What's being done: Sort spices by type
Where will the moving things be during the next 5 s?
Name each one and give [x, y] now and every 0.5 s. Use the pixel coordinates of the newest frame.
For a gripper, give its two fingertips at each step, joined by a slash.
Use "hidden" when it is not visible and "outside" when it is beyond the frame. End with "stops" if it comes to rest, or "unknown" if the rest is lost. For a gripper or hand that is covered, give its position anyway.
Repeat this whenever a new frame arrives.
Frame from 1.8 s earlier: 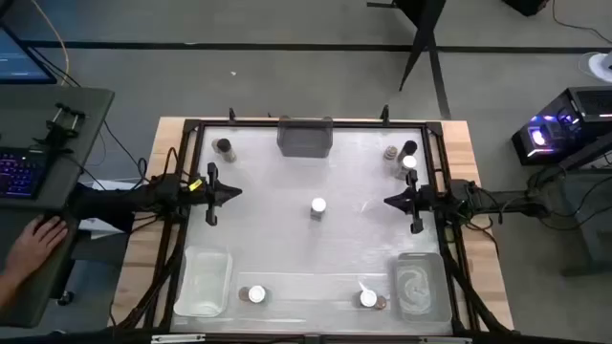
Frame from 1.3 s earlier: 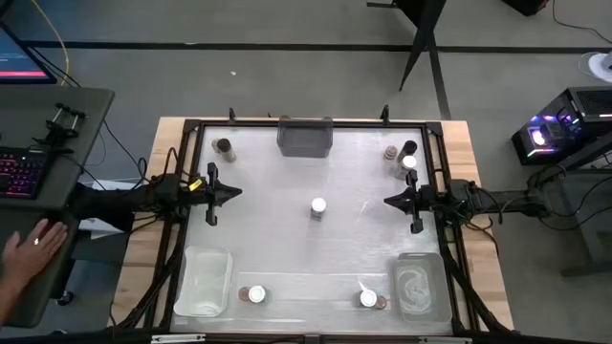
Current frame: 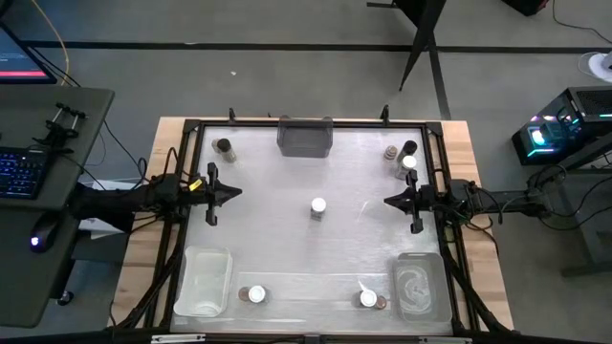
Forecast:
white-capped spice bottle: [405, 168] [405, 168] [405, 168] [405, 168] [405, 168] [405, 168] [405, 168] [405, 168] [405, 168] [404, 169] [404, 190]
robot's right gripper: [383, 201]/[383, 201] [383, 201]/[383, 201] [383, 201]/[383, 201] [384, 200]/[384, 200] [413, 147]/[413, 147] [411, 144]/[411, 143] [406, 155]/[420, 157] [400, 161]/[419, 163] [398, 164]/[416, 165] [399, 167]/[413, 167] [400, 175]/[412, 171]

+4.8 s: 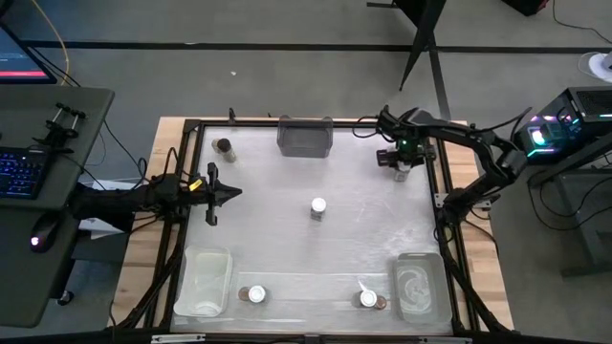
white-capped spice bottle: [403, 170] [406, 220] [410, 269] hidden hidden hidden hidden hidden hidden hidden hidden
robot's right gripper: [397, 170]/[409, 168] [388, 188]/[398, 183] [412, 269]/[417, 259] [428, 284]/[430, 269] [428, 282]/[429, 268] [437, 276]/[435, 261] [440, 280]/[438, 265] [438, 280]/[437, 265] [437, 279]/[437, 264] [439, 281]/[439, 265] [444, 294]/[440, 272]

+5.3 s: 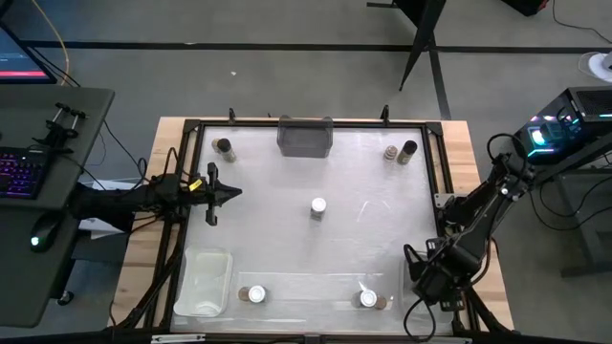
robot's right gripper: [446, 293]/[441, 271] [422, 292]/[423, 269] [420, 309]/[423, 288] [433, 310]/[433, 309] [432, 295]/[432, 295] [424, 282]/[424, 282] [422, 276]/[422, 276] [417, 274]/[417, 274] [424, 271]/[424, 271] stops

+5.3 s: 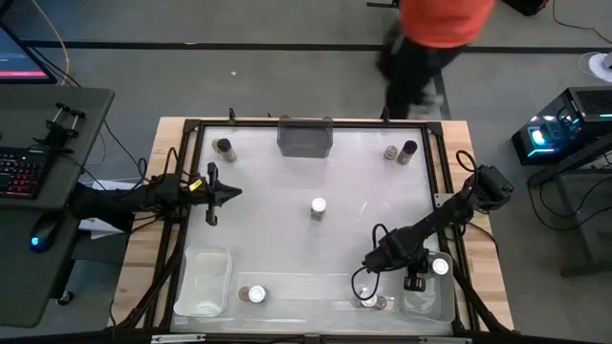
white-capped spice bottle: [318, 208] [318, 208] [318, 208] [318, 208] [318, 208] hidden hidden [320, 226] [320, 227] [325, 229] [342, 213]
robot's right gripper: [428, 268]/[428, 268] [435, 263]/[435, 263] [431, 266]/[431, 266] [374, 238]/[374, 238] [313, 213]/[319, 199] [304, 219]/[313, 197] [313, 213]/[324, 192] [314, 223]/[332, 210] [315, 220]/[336, 220] [314, 223]/[331, 223] [332, 209]/[343, 204]

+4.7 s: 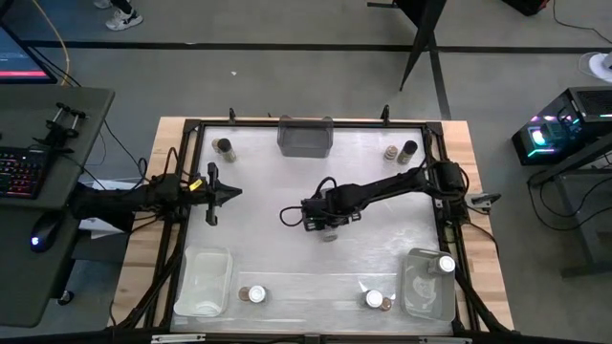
white-capped spice bottle: [329, 229] [351, 203] [331, 193] [313, 198] [315, 201] [312, 200] [309, 199] [307, 198] [306, 197] [303, 196] [285, 198]
robot's left gripper: [242, 192]/[242, 192] [242, 192]/[242, 192] [223, 168]/[223, 168] [274, 185]/[272, 199] [301, 194]/[297, 214] [301, 181]/[298, 202] [302, 188]/[298, 208] [305, 191]/[302, 211] [307, 188]/[305, 208] [306, 191]/[305, 202] [286, 187]/[286, 199]
robot's right gripper: [321, 224]/[332, 221] [338, 198]/[349, 192] [323, 197]/[331, 191] [306, 201]/[310, 192] [308, 212]/[310, 200] [309, 212]/[311, 200] [305, 210]/[306, 198] [304, 208]/[304, 194] [304, 207]/[305, 194] [305, 207]/[305, 194] [313, 199]/[320, 175]

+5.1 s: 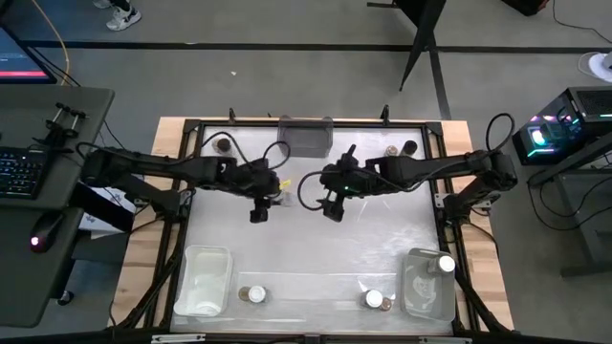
white-capped spice bottle: [280, 199] [266, 210] [266, 211] [266, 211] [266, 211] [266, 211] [295, 214] [318, 217] hidden hidden hidden
robot's left gripper: [278, 191]/[278, 202] [264, 206]/[265, 216] [268, 200]/[269, 217] [257, 192]/[258, 208] [262, 203]/[262, 203] [265, 205]/[265, 205] [285, 210]/[285, 210] [325, 217]/[325, 217] [310, 204]/[310, 204] [273, 184]/[273, 184] [262, 185]/[262, 185]
robot's right gripper: [319, 200]/[327, 177] [326, 202]/[336, 180] [324, 202]/[335, 180] [320, 202]/[330, 181] [320, 202]/[330, 181] [320, 202]/[330, 181] [320, 204]/[330, 183] [323, 206]/[333, 185] [326, 211]/[334, 189] [322, 226]/[325, 203] [328, 234]/[330, 212]

